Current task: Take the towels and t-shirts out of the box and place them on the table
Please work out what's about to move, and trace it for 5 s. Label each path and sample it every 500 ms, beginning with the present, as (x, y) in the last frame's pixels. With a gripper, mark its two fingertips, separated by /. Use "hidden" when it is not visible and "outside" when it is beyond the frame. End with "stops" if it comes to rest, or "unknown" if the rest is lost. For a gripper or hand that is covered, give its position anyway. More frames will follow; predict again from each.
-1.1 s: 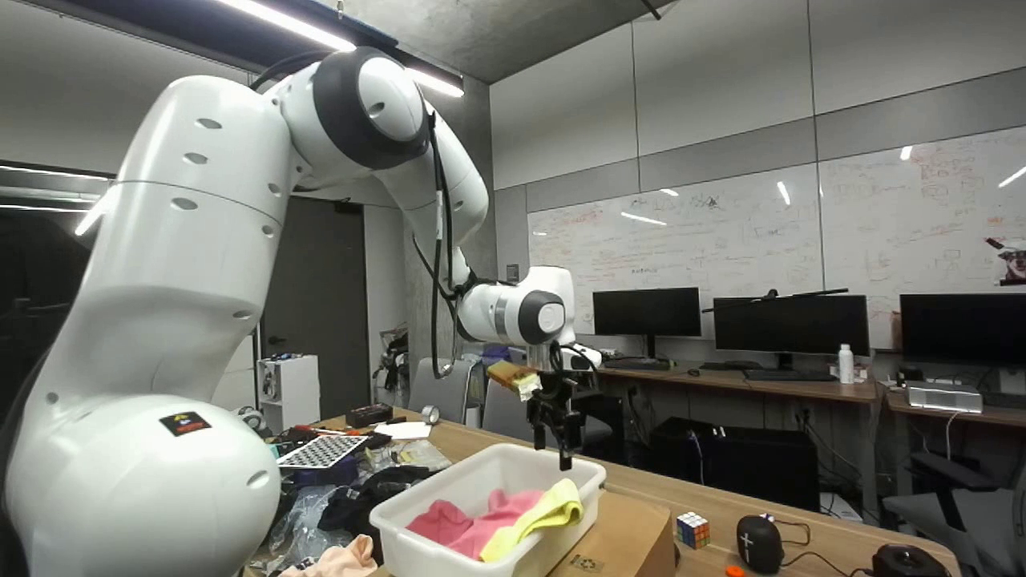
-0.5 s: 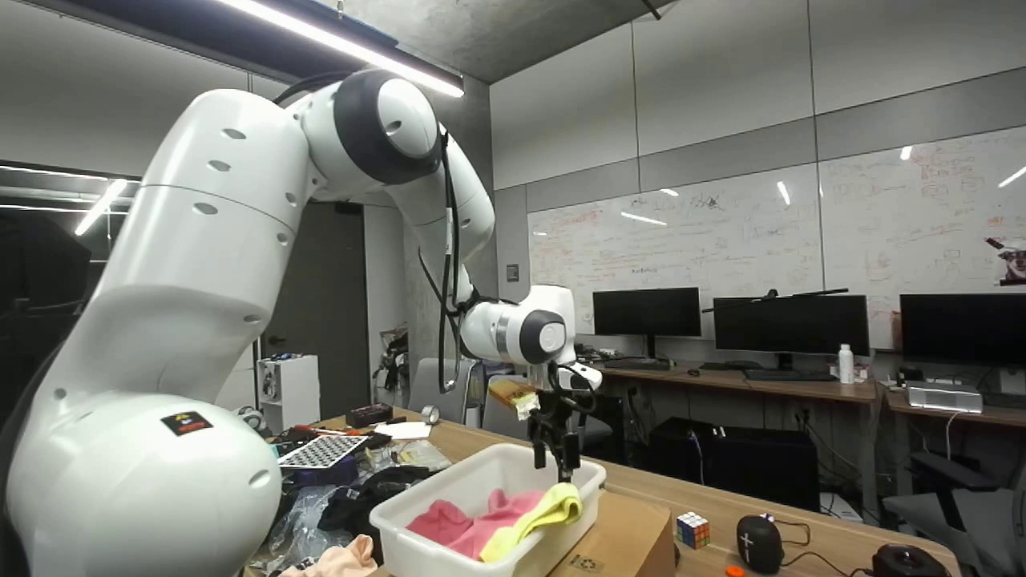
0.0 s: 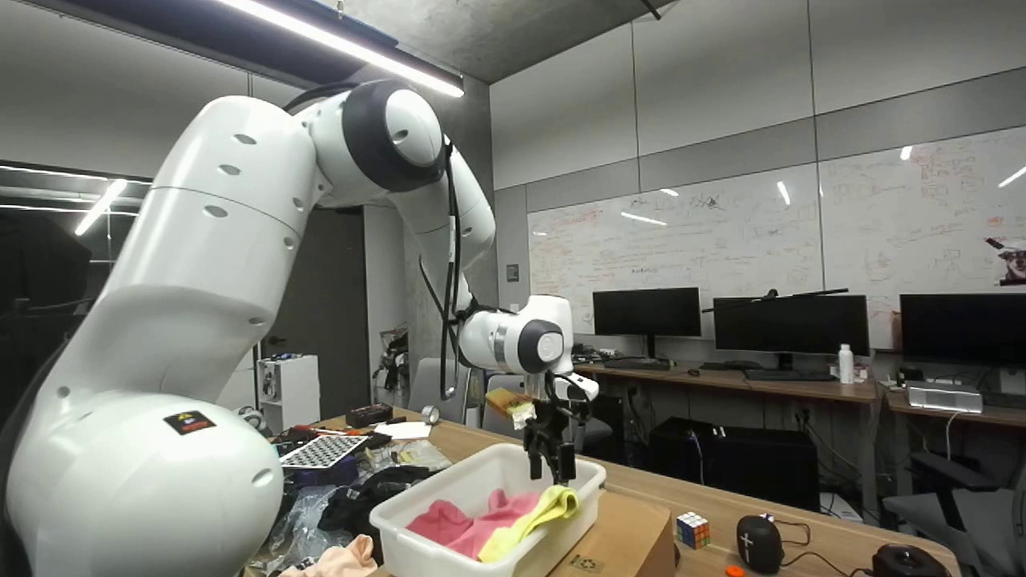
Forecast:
yellow cloth: (529, 521) (521, 522) (517, 523) (516, 523) (515, 523) (513, 517) (498, 481) (462, 440) (414, 421) (364, 428) (331, 430)
pink cloth: (475, 524) (472, 524) (469, 524) (467, 524) (467, 524) (465, 521) (474, 498) (455, 474) (411, 461) (365, 459) (314, 470)
gripper: (560, 499)/(537, 479) (550, 517)/(528, 497) (547, 526)/(524, 506) (541, 528)/(528, 516) (535, 525)/(532, 522) (531, 504)/(527, 501) (506, 441)/(503, 438) (461, 379)/(458, 376) (417, 365)/(415, 362) (364, 379)/(362, 376) (336, 384)/(335, 381)

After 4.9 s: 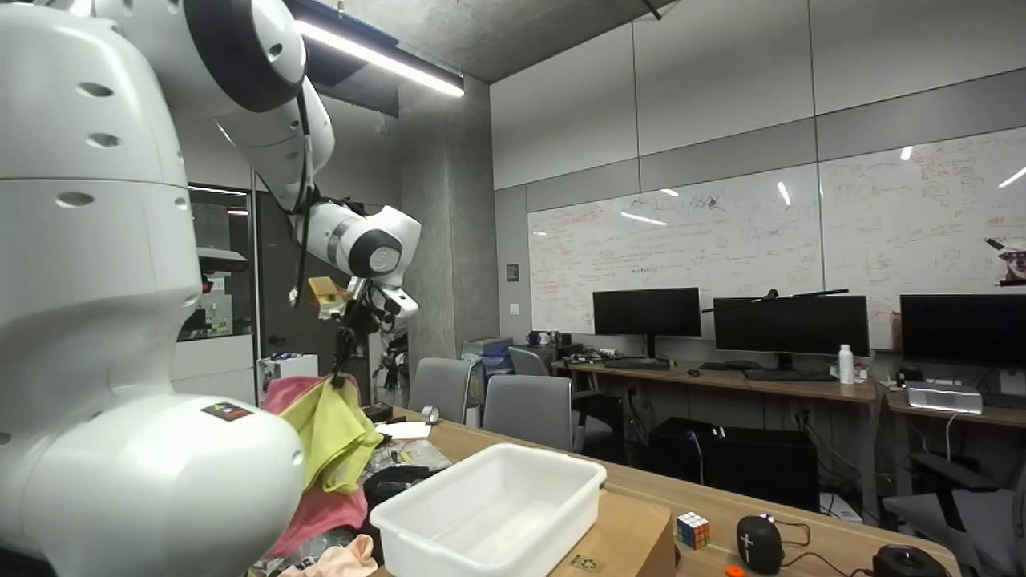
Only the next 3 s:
yellow cloth: (330, 431) (335, 425) (360, 509) (378, 569) stops
pink cloth: (313, 471) (322, 459) (334, 521) (343, 566) stops
gripper: (338, 385)/(336, 382) (340, 378)/(340, 375) (345, 387)/(341, 371) (353, 398)/(344, 374) (370, 402)/(358, 384) (374, 403)/(361, 387) (378, 456)/(356, 438)

